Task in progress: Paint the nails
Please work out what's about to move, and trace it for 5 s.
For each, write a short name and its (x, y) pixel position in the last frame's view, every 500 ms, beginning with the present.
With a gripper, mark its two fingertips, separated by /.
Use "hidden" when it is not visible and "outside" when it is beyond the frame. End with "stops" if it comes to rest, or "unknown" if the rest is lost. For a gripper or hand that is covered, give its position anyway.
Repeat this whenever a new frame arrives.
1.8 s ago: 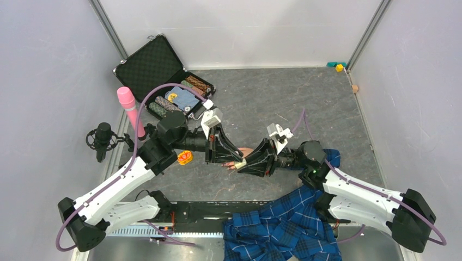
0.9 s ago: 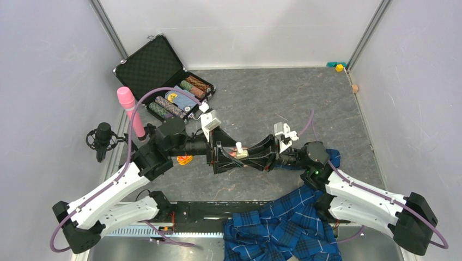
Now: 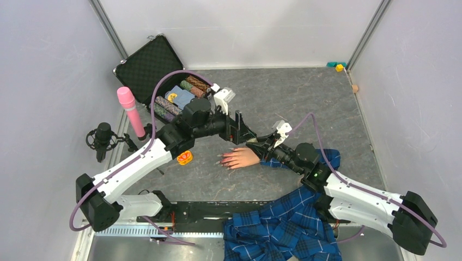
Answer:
nail polish bottle with white cap: (250, 138) (250, 138) (249, 139) (248, 140) (244, 145) (241, 151) (239, 148) (239, 142) (241, 132) (243, 124) (238, 127)
robot's left gripper: (242, 127)/(255, 134) (245, 129)/(254, 133) (247, 130)/(254, 133) (249, 133)/(251, 134) (246, 138)/(247, 139) (243, 143)/(243, 145) (242, 149)/(242, 151) (240, 141)/(241, 159) (227, 115)/(240, 130) (231, 112)/(245, 124) (233, 115)/(242, 123)
robot's right gripper: (247, 142)/(250, 139) (247, 143)/(250, 139) (246, 144)/(249, 140) (246, 145)/(249, 141) (242, 150)/(244, 146) (237, 155)/(238, 151) (235, 161)/(235, 156) (234, 149)/(235, 144) (241, 132)/(243, 128) (238, 129)/(241, 125) (231, 132)/(234, 128)

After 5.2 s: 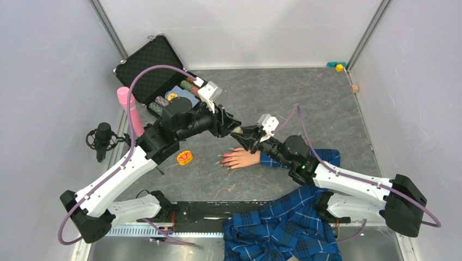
nail polish bottle with white cap: (236, 128) (236, 128) (236, 128) (238, 137) (240, 147) (242, 146) (247, 135) (247, 129) (243, 127) stops
robot's left gripper: (234, 116)/(241, 122) (236, 118)/(241, 122) (238, 119)/(240, 121) (243, 125)/(244, 127) (244, 140)/(244, 143) (244, 144)/(244, 148) (242, 134)/(246, 154) (230, 109)/(244, 123) (232, 113)/(245, 119) (233, 115)/(242, 118) (239, 119)/(242, 120)
robot's right gripper: (232, 132)/(235, 128) (232, 132)/(235, 128) (232, 131)/(236, 127) (235, 137)/(238, 133) (237, 151)/(238, 146) (236, 155)/(237, 149) (244, 141)/(246, 135) (246, 129)/(249, 125) (240, 130)/(244, 127) stops

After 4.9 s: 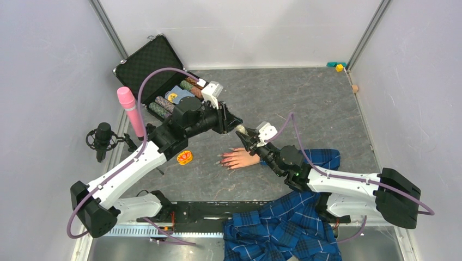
nail polish bottle with white cap: (240, 128) (242, 129) (243, 136) (243, 143) (243, 141) (243, 132) (236, 129) stops
robot's left gripper: (238, 118)/(242, 120) (242, 119)/(244, 120) (247, 124)/(248, 125) (246, 138)/(246, 140) (243, 137)/(245, 156) (230, 126)/(238, 144) (217, 115)/(232, 122) (224, 118)/(233, 121) (229, 120)/(235, 122) (232, 122)/(234, 122) (237, 122)/(237, 123)
robot's right gripper: (237, 130)/(241, 127) (239, 130)/(243, 127) (242, 134)/(245, 130) (240, 148)/(240, 143) (242, 144)/(243, 139) (241, 136)/(244, 131) (233, 132)/(237, 129) (228, 133)/(232, 129) (230, 132)/(233, 129) stops

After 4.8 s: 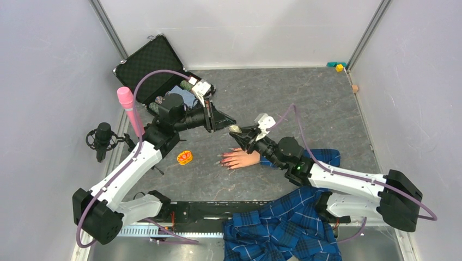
nail polish bottle with white cap: (234, 127) (236, 135) (238, 140) (239, 131) (237, 127) (234, 128) (231, 129) (230, 129) (231, 128) (232, 127) (233, 131)
robot's left gripper: (235, 120)/(236, 121) (239, 129)/(239, 131) (241, 137)/(241, 139) (231, 127)/(238, 144) (218, 115)/(231, 127) (217, 113)/(228, 118) (225, 117)/(232, 120) (227, 118)/(233, 120) (230, 120)/(232, 120) (233, 120)/(234, 120) (235, 124)/(235, 126)
robot's right gripper: (231, 130)/(235, 127) (233, 140)/(234, 136) (234, 147)/(234, 143) (237, 135)/(238, 130) (231, 135)/(234, 131) (228, 134)/(231, 130) (228, 133)/(231, 129) (228, 132)/(231, 128) (229, 130)/(232, 127) (229, 130)/(233, 127) (229, 136)/(231, 131)

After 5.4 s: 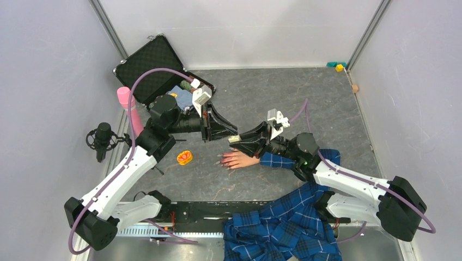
robot's left gripper: (238, 131)/(238, 133) (240, 138)/(240, 140) (238, 134)/(241, 153) (228, 125)/(236, 143) (227, 121)/(236, 130) (230, 123)/(234, 127) (231, 124)/(234, 128) (232, 125)/(233, 126) (234, 129)/(234, 131) (237, 138)/(237, 140) (236, 134)/(236, 151)

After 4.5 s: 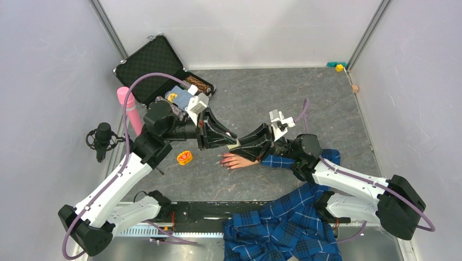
nail polish bottle with white cap: (233, 142) (235, 137) (235, 132) (234, 129) (232, 130) (231, 130) (233, 132) (234, 141) (236, 139) (237, 133) (240, 128)
robot's left gripper: (237, 139)/(237, 141) (234, 132)/(236, 152) (220, 115)/(231, 133) (224, 117)/(235, 127) (228, 119)/(235, 125) (229, 122)/(234, 126) (233, 124)/(234, 126) (237, 135)/(237, 137) (238, 144)/(238, 147) (228, 125)/(236, 145) (226, 115)/(239, 127)
robot's right gripper: (230, 148)/(230, 143) (232, 145)/(232, 140) (234, 136)/(235, 132) (229, 134)/(232, 130) (229, 134)/(232, 130) (229, 135)/(232, 131) (229, 135)/(232, 131) (231, 144)/(232, 140) (231, 154)/(231, 149) (234, 142)/(235, 137) (235, 133)/(238, 129)

